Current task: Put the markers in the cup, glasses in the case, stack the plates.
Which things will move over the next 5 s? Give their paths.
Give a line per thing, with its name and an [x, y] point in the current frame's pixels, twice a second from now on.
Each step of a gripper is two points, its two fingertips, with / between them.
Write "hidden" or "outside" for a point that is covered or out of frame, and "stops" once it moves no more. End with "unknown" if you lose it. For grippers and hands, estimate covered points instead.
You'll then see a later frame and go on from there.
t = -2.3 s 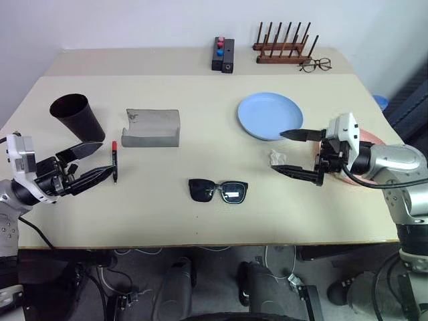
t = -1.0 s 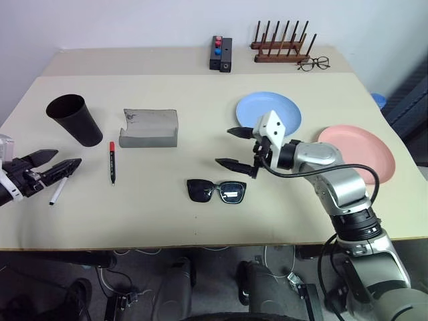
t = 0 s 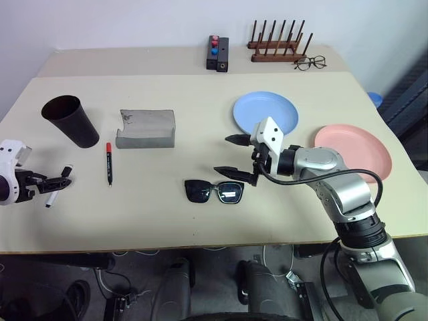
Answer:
white marker with black cap: [60, 186] [60, 186] [56, 191] [62, 141] [36, 84] [32, 74] [45, 92] hidden hidden hidden hidden
left gripper: [59, 181]/[72, 181] [65, 176]/[74, 177] [62, 181]/[67, 183] [64, 127]/[68, 130] [29, 62]/[34, 66] [20, 59]/[28, 61] [35, 83]/[48, 82] [32, 81]/[61, 83] [58, 96]/[90, 99] [89, 130]/[109, 132] [107, 151]/[119, 151]
right gripper: [225, 138]/[213, 168] [227, 138]/[215, 168] [228, 138]/[216, 168] [228, 136]/[217, 166] [227, 133]/[216, 163] [230, 133]/[218, 163] [231, 133]/[219, 163] [232, 133]/[220, 163] [237, 130]/[226, 160] [243, 116]/[234, 149] [243, 109]/[236, 141]

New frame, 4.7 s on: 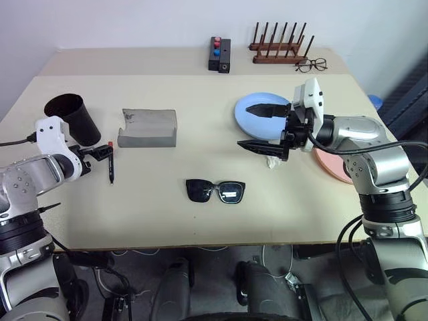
black marker with red cap: [111, 162] [111, 162] [111, 162] [111, 162] [110, 162] [109, 161] [91, 118] [29, 35] [29, 77] [75, 111] [80, 116]
left gripper: [100, 148]/[112, 148] [112, 153]/[124, 153] [109, 157]/[120, 159] [111, 159]/[122, 161] [109, 161]/[118, 162] [108, 162]/[114, 163] [92, 125]/[97, 125] [34, 47]/[43, 46] [19, 77]/[32, 75] [39, 89]/[68, 89] [116, 102]/[135, 118]
right gripper: [245, 109]/[237, 142] [242, 109]/[236, 140] [241, 113]/[234, 144] [238, 117]/[230, 147] [240, 118]/[231, 147] [241, 119]/[232, 148] [243, 116]/[234, 145] [243, 108]/[234, 138] [246, 104]/[235, 135] [250, 106]/[238, 136] [265, 116]/[254, 144]

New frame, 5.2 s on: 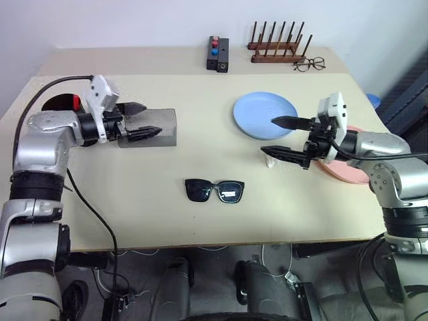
gray glasses case: [148, 128] [148, 128] [151, 135] [145, 151] [136, 175] [144, 177] [155, 163] stops
left gripper: [146, 107]/[162, 130] [158, 128]/[169, 150] [162, 141]/[169, 154] [152, 162]/[157, 169] [137, 190]/[141, 198] [147, 191]/[151, 199] [162, 176]/[165, 183] [165, 181]/[169, 188] [187, 172]/[187, 186] [210, 163]/[206, 185] [224, 171]/[220, 189]
right gripper: [271, 120]/[260, 148] [282, 122]/[268, 150] [280, 121]/[266, 149] [277, 120]/[263, 148] [275, 120]/[262, 148] [274, 120]/[261, 148] [274, 119]/[260, 147] [273, 118]/[259, 146] [276, 122]/[263, 149] [280, 125]/[266, 152] [292, 139]/[279, 167]

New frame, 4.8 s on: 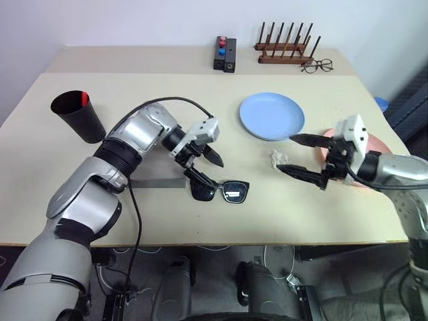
black sunglasses: [216, 191] [221, 192] [225, 193] [242, 178] [195, 141] [151, 158] [155, 165] [154, 173] stops
left gripper: [223, 167]/[218, 187] [226, 178]/[222, 191] [229, 189]/[226, 195] [245, 175]/[243, 180] [199, 136]/[199, 142] [154, 153]/[156, 159] [159, 161]/[160, 167] [157, 173]/[158, 179] [164, 158]/[160, 180] [156, 131]/[157, 140] [150, 136]/[153, 139]
right gripper: [289, 137]/[276, 166] [298, 141]/[284, 170] [306, 144]/[291, 174] [303, 141]/[288, 171] [302, 138]/[286, 168] [296, 135]/[281, 165] [294, 136]/[280, 166] [294, 136]/[280, 166] [294, 135]/[280, 165] [293, 133]/[278, 162] [292, 132]/[278, 162]

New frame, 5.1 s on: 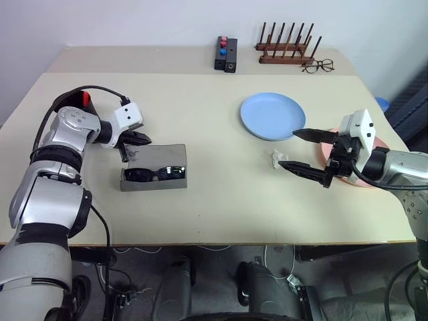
gray glasses case: [154, 167] [154, 170] [153, 175] [152, 183] [151, 188] stops
pink plate: [354, 154] [354, 154] [354, 154] [354, 154] [354, 154] [354, 154] [355, 145] [356, 133] [356, 120] [307, 109] [268, 114]
left gripper: [149, 138]/[152, 142] [151, 144]/[154, 148] [154, 151]/[156, 155] [154, 161]/[156, 165] [154, 170]/[156, 174] [151, 173]/[153, 177] [160, 147]/[163, 159] [168, 128]/[174, 147] [175, 110]/[185, 135] [169, 110]/[184, 131] [165, 119]/[181, 139]
right gripper: [292, 132]/[278, 162] [292, 132]/[277, 161] [291, 132]/[276, 161] [290, 132]/[275, 161] [289, 131]/[275, 160] [289, 129]/[274, 159] [303, 129]/[291, 151] [321, 128]/[313, 141] [340, 126]/[335, 131] [296, 117]/[291, 123] [263, 126]/[258, 135]

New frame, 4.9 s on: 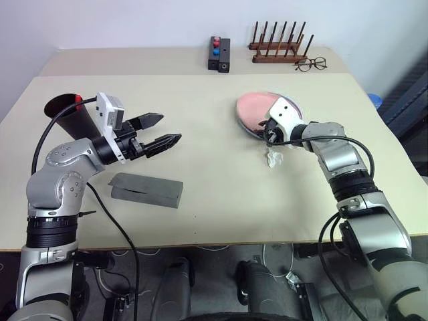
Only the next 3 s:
crumpled white tissue: [277, 159] [277, 159] [277, 159] [277, 160] [274, 148] [269, 133] [265, 122]
left gripper: [164, 116]/[182, 135] [169, 130]/[180, 153] [174, 139]/[181, 166] [172, 138]/[181, 166] [167, 134]/[177, 161] [153, 131]/[166, 157] [134, 128]/[148, 154]
right gripper: [260, 123]/[257, 131] [273, 136]/[261, 149] [282, 144]/[266, 159] [275, 151]/[269, 157] [273, 142]/[268, 150] [273, 130]/[265, 151] [273, 128]/[262, 159]

